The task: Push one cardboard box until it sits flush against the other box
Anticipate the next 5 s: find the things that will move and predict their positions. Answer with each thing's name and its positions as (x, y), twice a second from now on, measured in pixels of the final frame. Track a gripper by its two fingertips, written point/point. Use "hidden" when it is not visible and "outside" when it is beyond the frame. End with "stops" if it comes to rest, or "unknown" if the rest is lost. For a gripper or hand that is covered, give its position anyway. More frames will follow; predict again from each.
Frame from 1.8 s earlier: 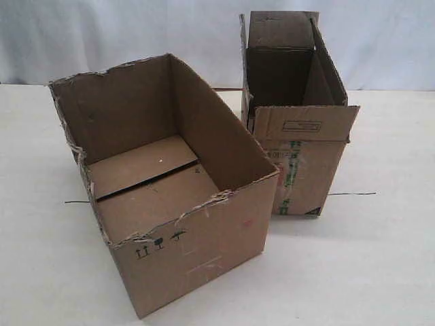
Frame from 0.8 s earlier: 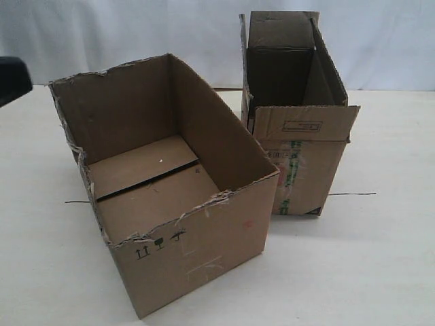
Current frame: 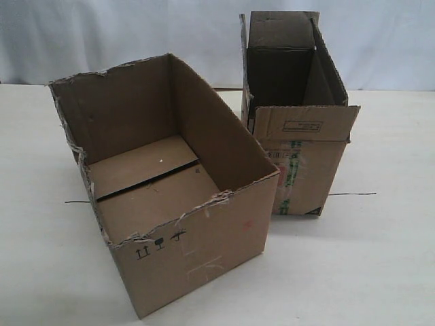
wide torn cardboard box: (167, 182) (167, 182) (167, 182) (167, 182) (167, 182) (164, 175) (155, 160) (147, 148) (144, 133) (143, 126) (143, 126)
tall cardboard box with flaps: (295, 115) (295, 115) (295, 115) (295, 115) (295, 115) (295, 115) (286, 114) (280, 114) stops
robot's left gripper: outside (74, 188)/(74, 188) (172, 260)/(172, 260) (208, 273)/(208, 273) (228, 301)/(228, 301) (202, 258)/(202, 258) (179, 227)/(179, 227) (141, 218)/(141, 218) (138, 186)/(138, 186) (82, 52)/(82, 52) outside

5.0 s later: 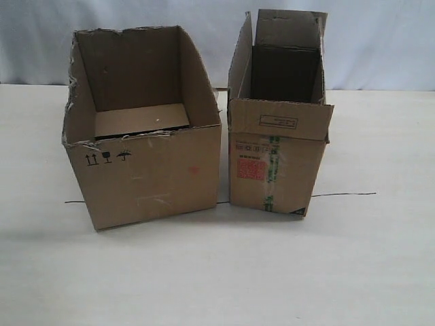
wide torn cardboard box: (143, 126) (143, 126) (143, 126) (143, 126) (147, 125) (153, 124) (168, 123) (171, 123) stops
tall cardboard box with flaps: (279, 114) (279, 114) (279, 114) (279, 114) (279, 114) (282, 114) (293, 114) (298, 115) stops
robot's left gripper: outside (16, 145)/(16, 145) outside (42, 129)/(42, 129) (61, 113)/(61, 113) (110, 109)/(110, 109) (123, 100)/(123, 100) (131, 100)/(131, 100) (94, 118)/(94, 118) (74, 117)/(74, 117) (143, 188)/(143, 188)

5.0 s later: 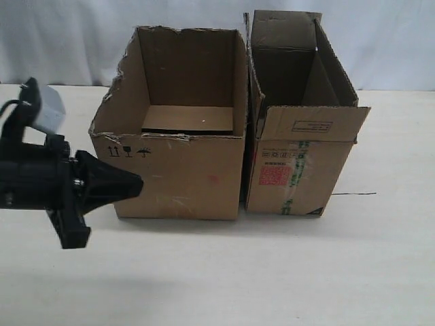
robot's left gripper: (143, 188)/(143, 188) (157, 172)/(157, 172) (166, 158)/(166, 158) (183, 154)/(183, 154) (158, 129)/(158, 129) (51, 72)/(51, 72) outside outside outside outside outside

